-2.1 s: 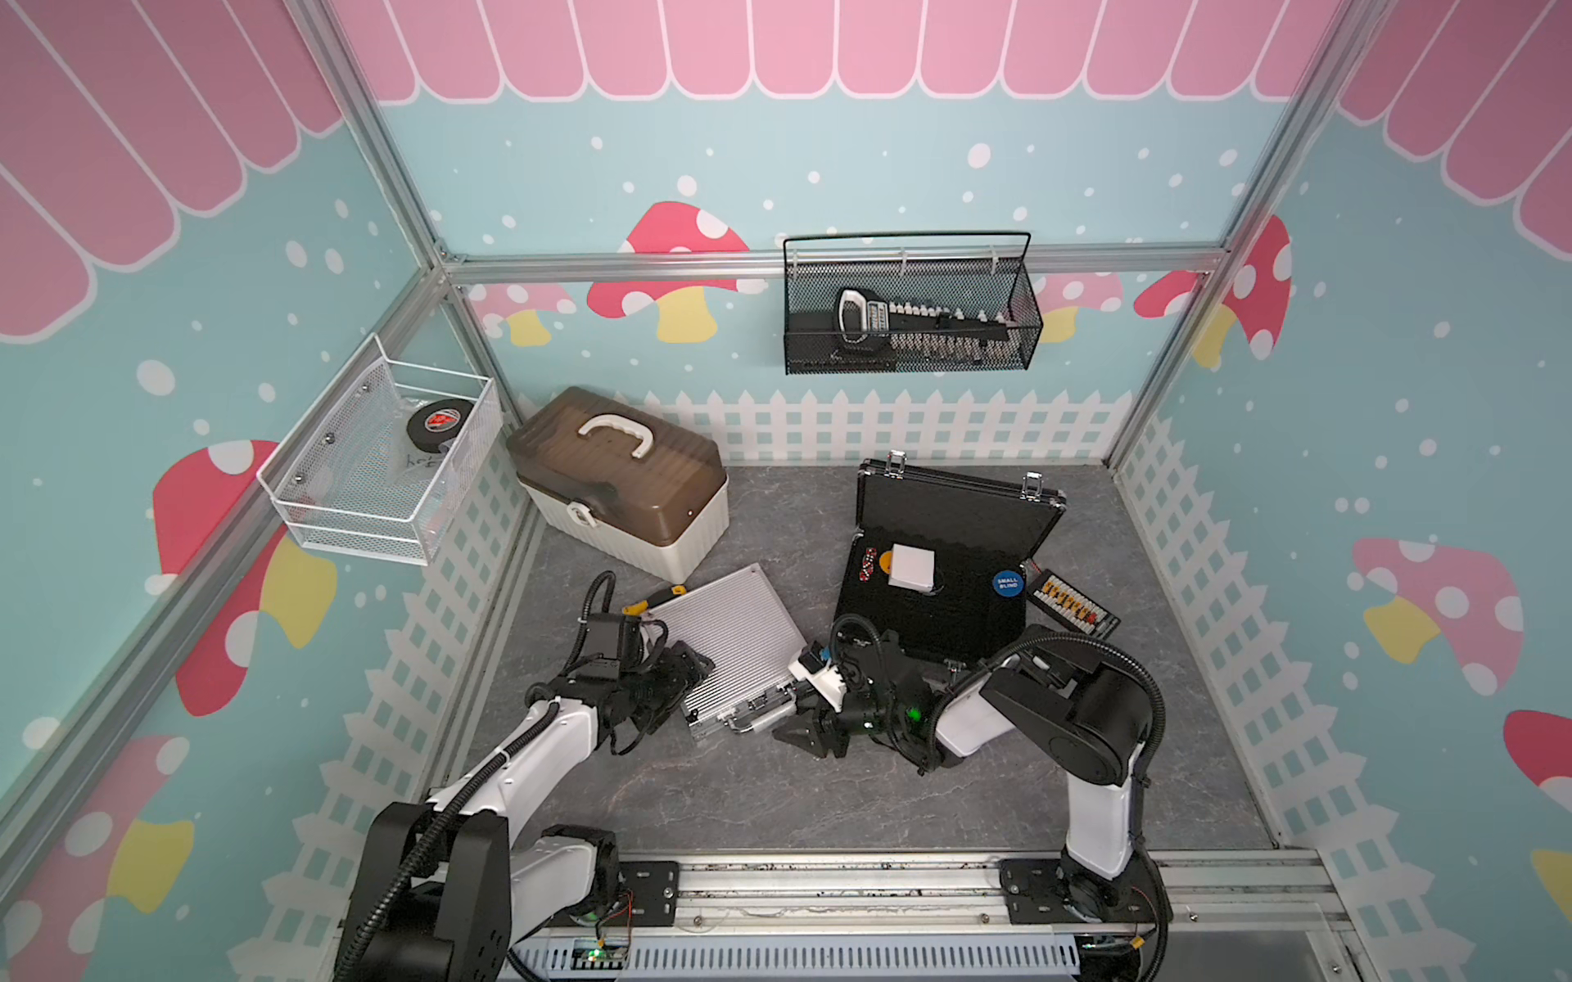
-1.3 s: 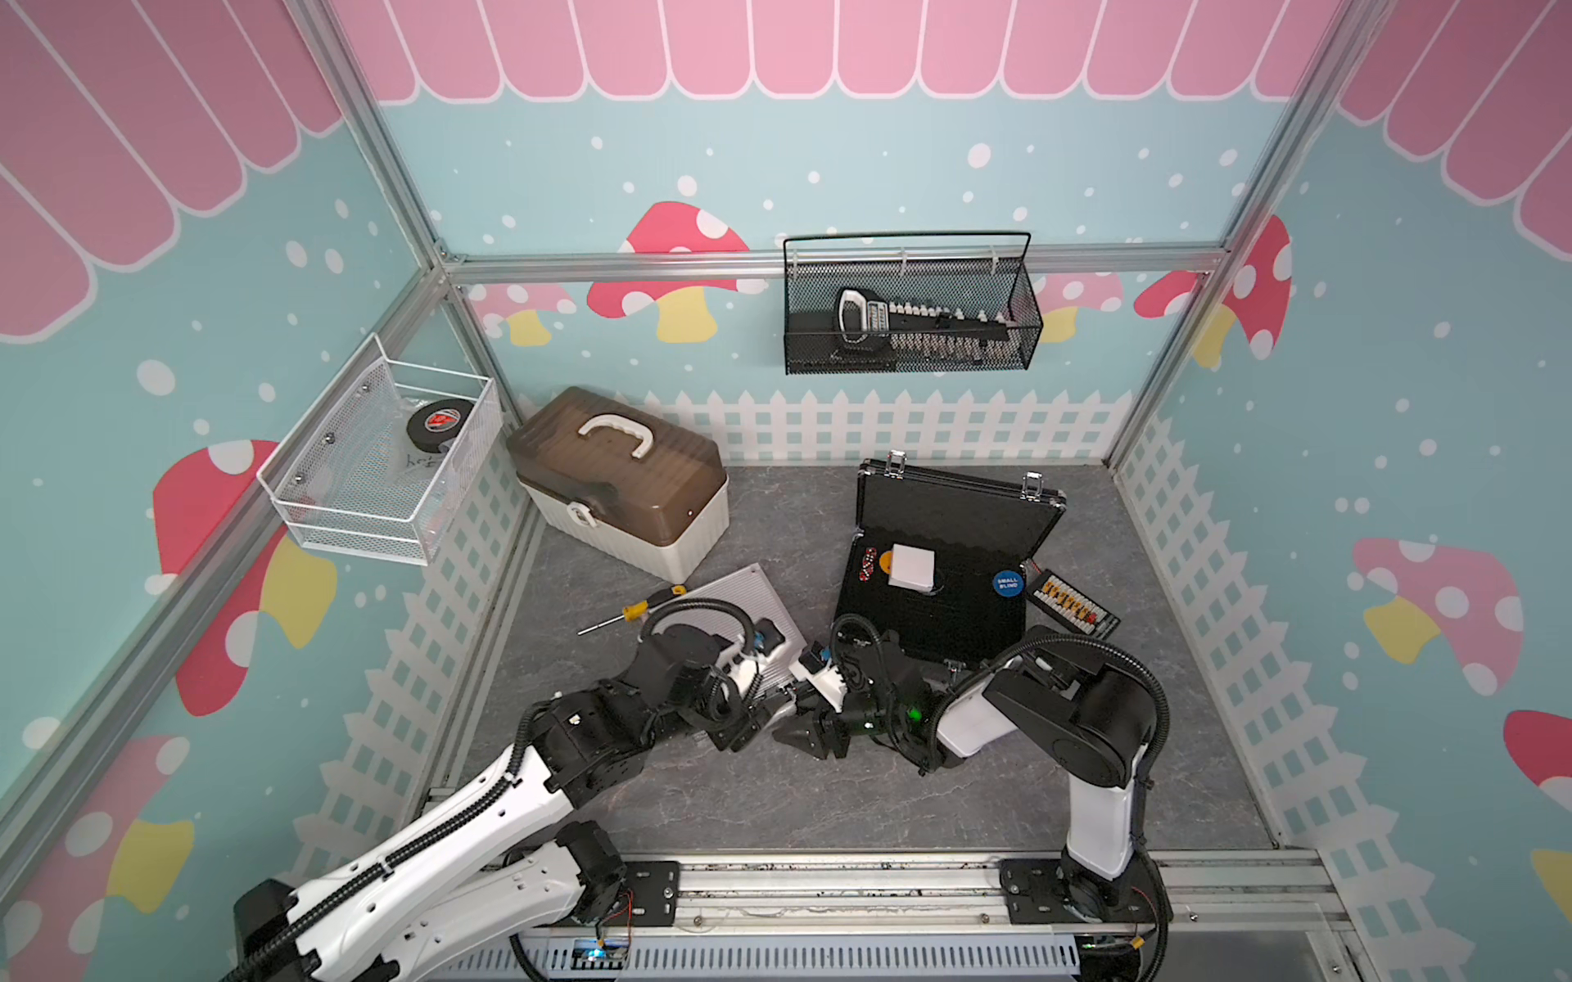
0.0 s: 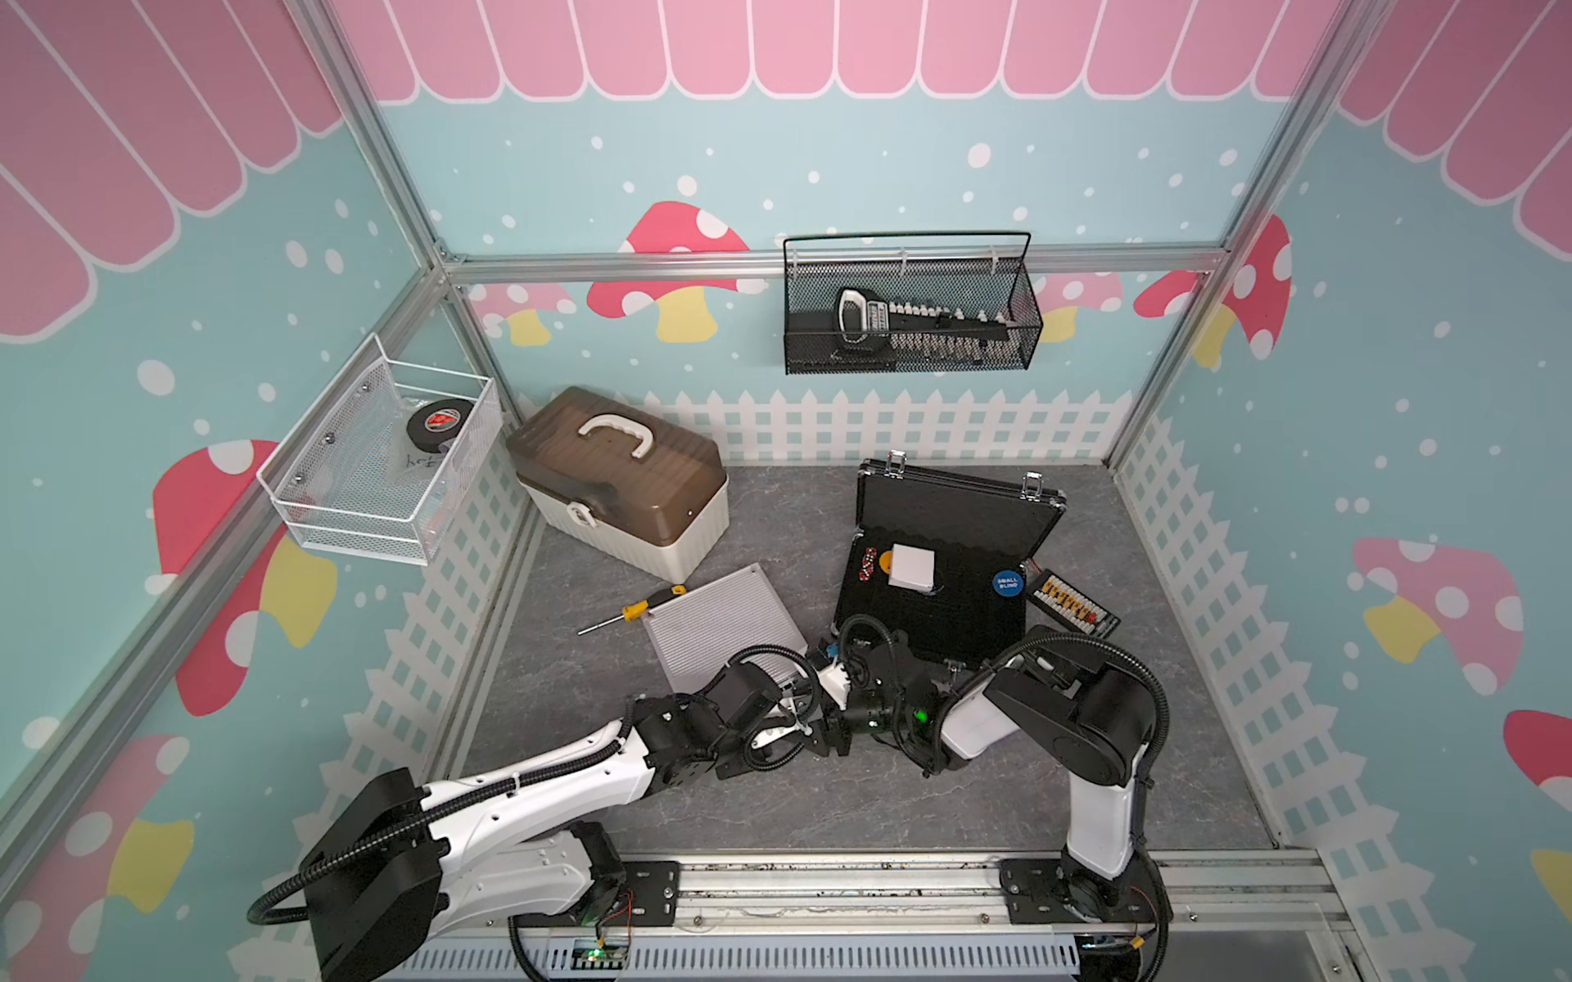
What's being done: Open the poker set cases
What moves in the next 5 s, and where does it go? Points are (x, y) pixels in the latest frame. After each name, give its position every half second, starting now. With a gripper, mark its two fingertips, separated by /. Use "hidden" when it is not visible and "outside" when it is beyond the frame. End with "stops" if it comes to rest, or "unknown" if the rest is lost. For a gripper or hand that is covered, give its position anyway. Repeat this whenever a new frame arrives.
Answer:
robot's left gripper: (754, 707)/(762, 736) (755, 715)/(759, 726) (744, 703)/(747, 710) (740, 696)/(742, 702) (738, 695)/(741, 701) (733, 694)/(735, 701) (736, 686)/(739, 692) (731, 685)/(733, 692) (730, 691)/(732, 698) (725, 691)/(727, 698) (715, 670)/(728, 699)
robot's right gripper: (776, 729)/(785, 706) (781, 727)/(791, 705) (793, 707)/(804, 678) (789, 689)/(796, 654) (777, 693)/(780, 667) (769, 689)/(773, 662) (770, 705)/(772, 677) (763, 695)/(767, 662) (750, 693)/(751, 672) stops

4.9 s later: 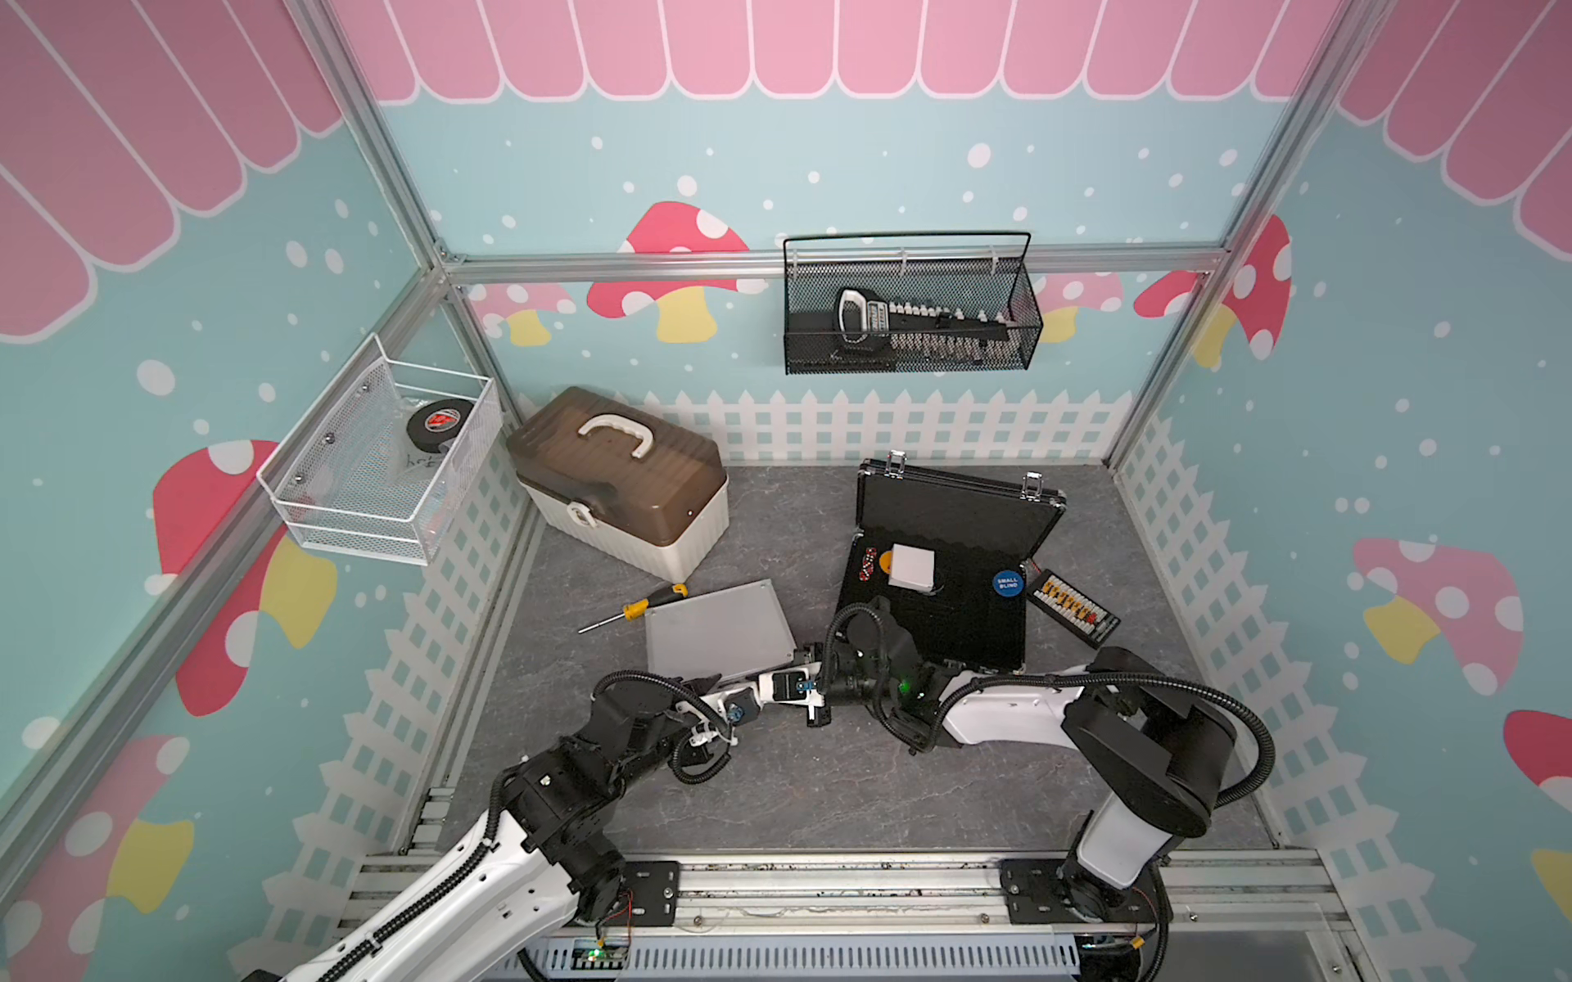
silver poker case: (725, 648) (737, 648) (754, 646) (761, 648) (771, 645) (768, 651) (761, 658) stops
robot's left gripper: (719, 677)/(729, 700) (720, 661)/(737, 706) (739, 692)/(741, 742) (753, 668)/(755, 717) (759, 666)/(758, 715) (745, 659)/(749, 711) (743, 664)/(747, 719) (756, 655)/(760, 710) (759, 662)/(761, 708) stops
robot's right gripper: (749, 691)/(749, 682) (757, 700)/(757, 694) (769, 682)/(769, 676) (776, 685)/(777, 679) (786, 687)/(787, 681) (776, 679)/(777, 673) stops

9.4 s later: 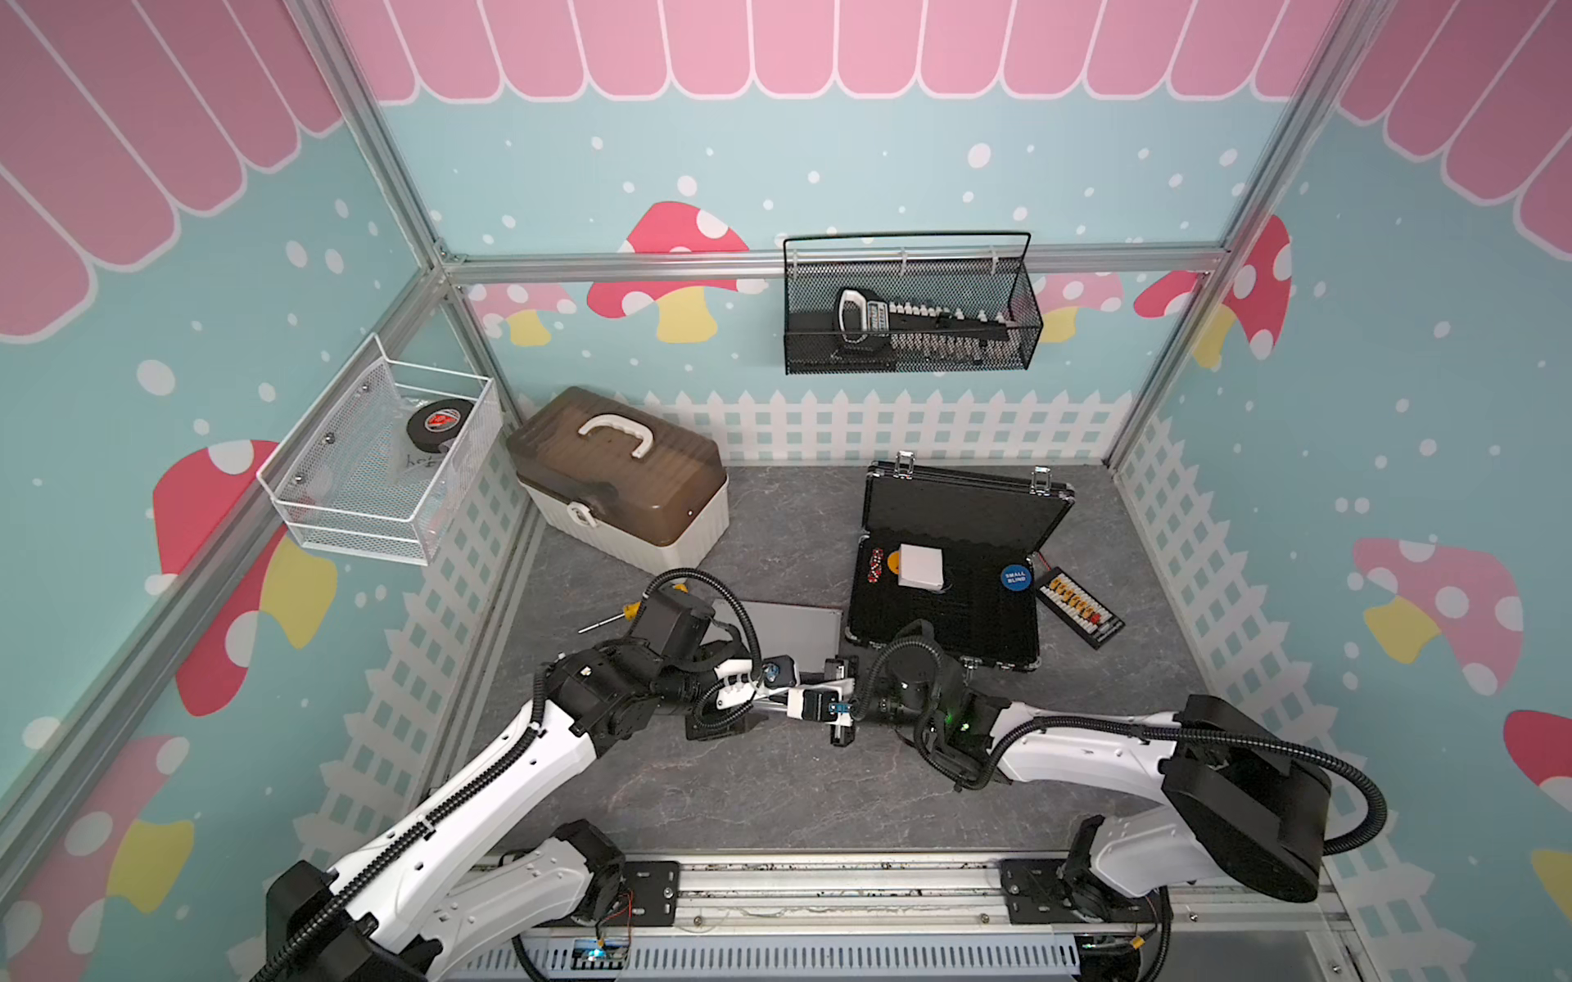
robot's left gripper: (758, 670)/(762, 717) (757, 680)/(759, 723) (756, 691)/(757, 730) (756, 704)/(756, 729) (756, 717)/(756, 733) (753, 694)/(757, 765) (746, 705)/(747, 783) (755, 692)/(757, 775) (708, 629)/(758, 687) (645, 621)/(714, 631) (644, 668)/(697, 639)
robot's right gripper: (771, 694)/(772, 688) (773, 699)/(774, 693) (774, 708)/(774, 702) (775, 715)/(775, 709) (773, 717)/(773, 711) (768, 707)/(768, 701) (766, 723)/(766, 717) (775, 754)/(774, 748) (778, 754)/(777, 735) (773, 736)/(777, 707) (771, 725)/(777, 694)

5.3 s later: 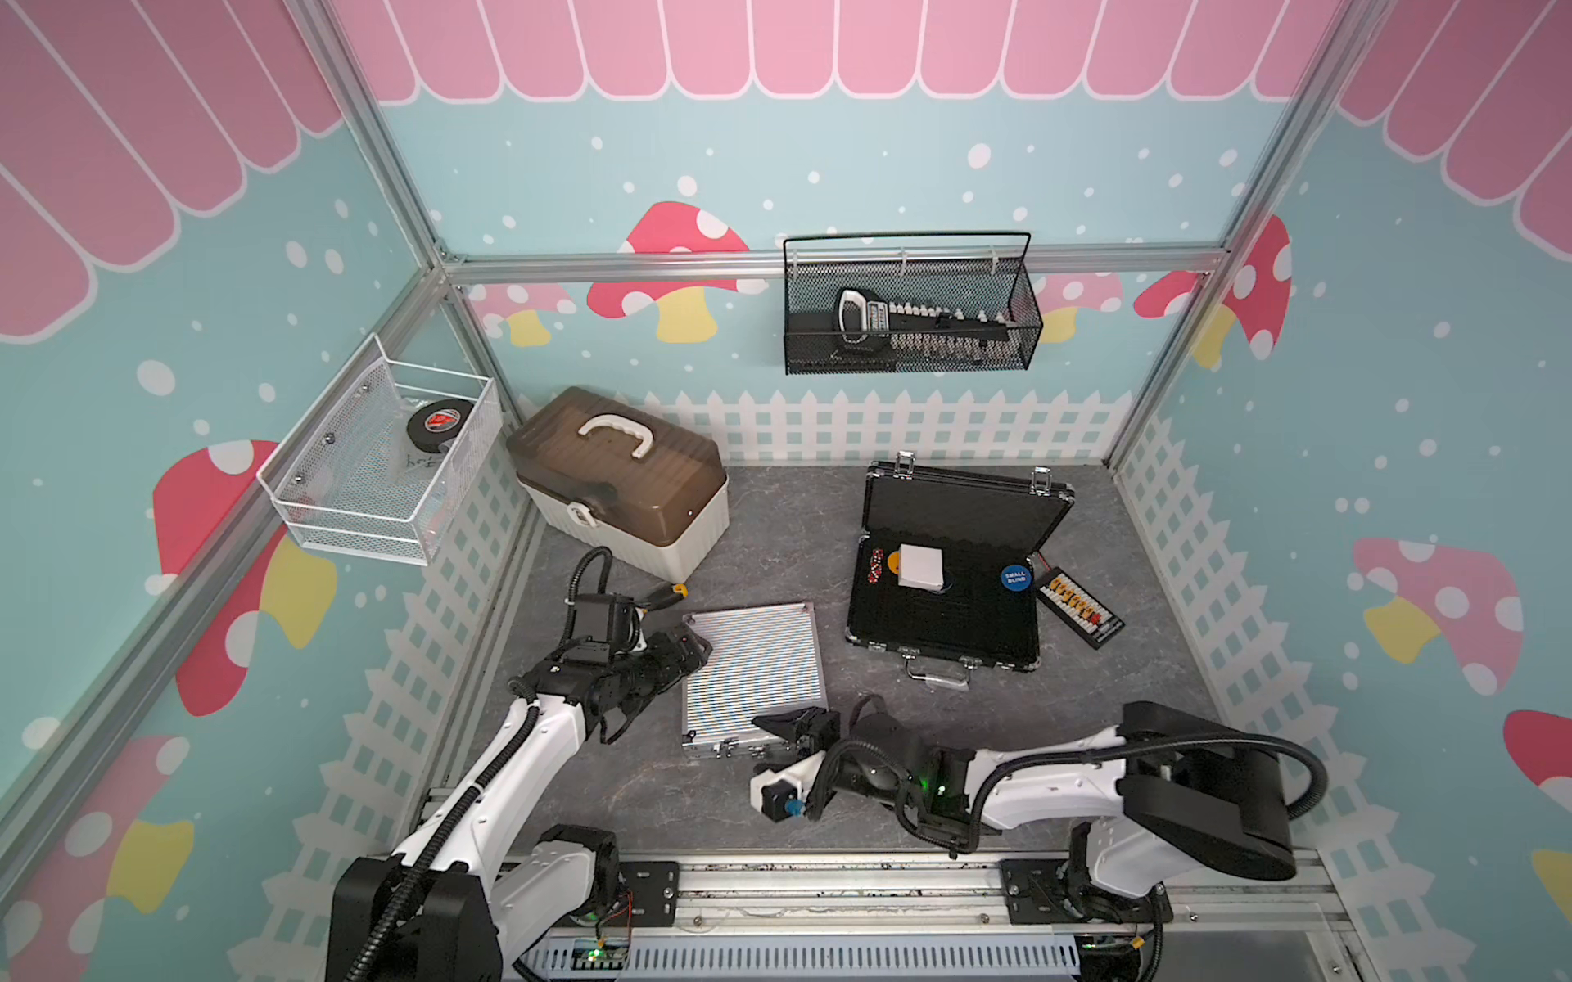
silver poker case: (752, 678) (752, 670) (753, 662) (755, 653) (761, 642) stops
robot's left gripper: (661, 684)/(707, 648) (667, 691)/(708, 652) (667, 693)/(708, 653) (668, 692)/(709, 653) (665, 687)/(707, 649) (623, 630)/(677, 604) (661, 715)/(697, 672) (676, 722)/(710, 678) (678, 720)/(710, 676) (679, 715)/(708, 672) (673, 681)/(701, 637)
robot's right gripper: (758, 764)/(759, 721) (762, 762)/(755, 732) (766, 747)/(758, 724) (754, 751)/(749, 728) (753, 729)/(758, 701) (774, 697)/(787, 659) (811, 734)/(829, 692) (806, 736)/(826, 708) (804, 736)/(823, 710) (808, 733)/(826, 707) (806, 708)/(824, 682)

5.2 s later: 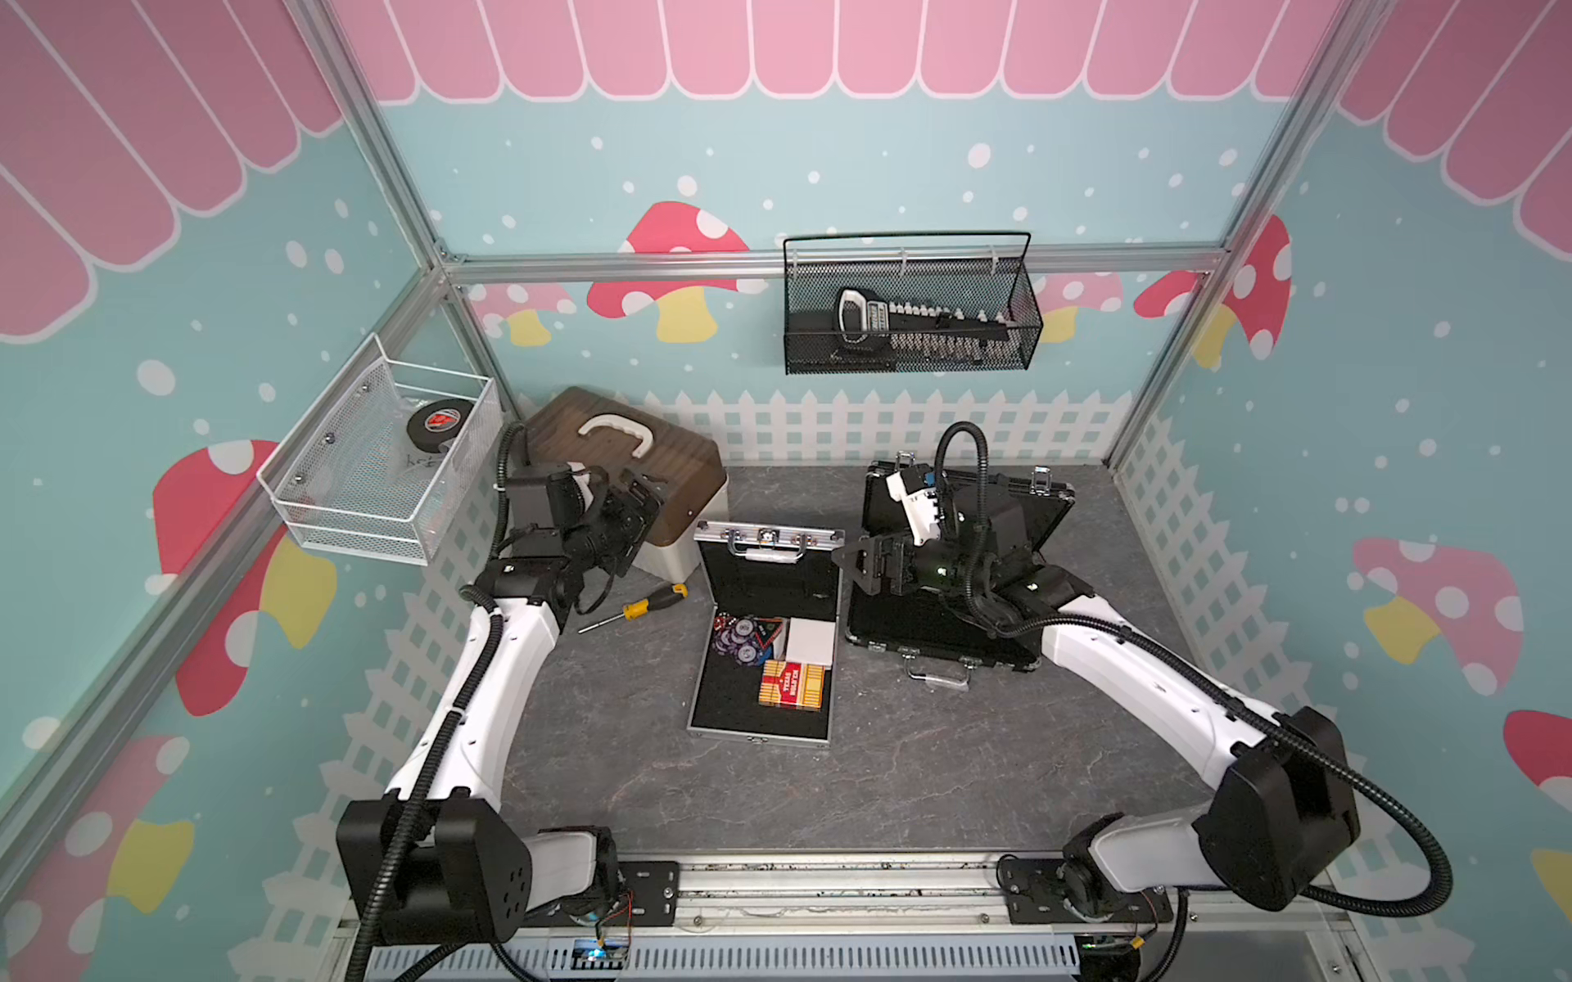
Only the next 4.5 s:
robot's left gripper: (670, 655)/(698, 611) (676, 595)/(702, 550) (688, 557)/(709, 510) (696, 543)/(717, 493) (696, 541)/(715, 489) (688, 539)/(705, 487) (676, 536)/(694, 484) (638, 530)/(667, 481) (535, 508)/(584, 464) (540, 573)/(606, 542)
robot's right gripper: (803, 683)/(822, 659) (807, 618)/(827, 602) (815, 573)/(836, 567) (821, 560)/(843, 558) (818, 558)/(843, 557) (812, 553)/(846, 554) (816, 548)/(852, 546) (837, 552)/(878, 544) (871, 493)/(926, 474) (1040, 495)/(1118, 499)

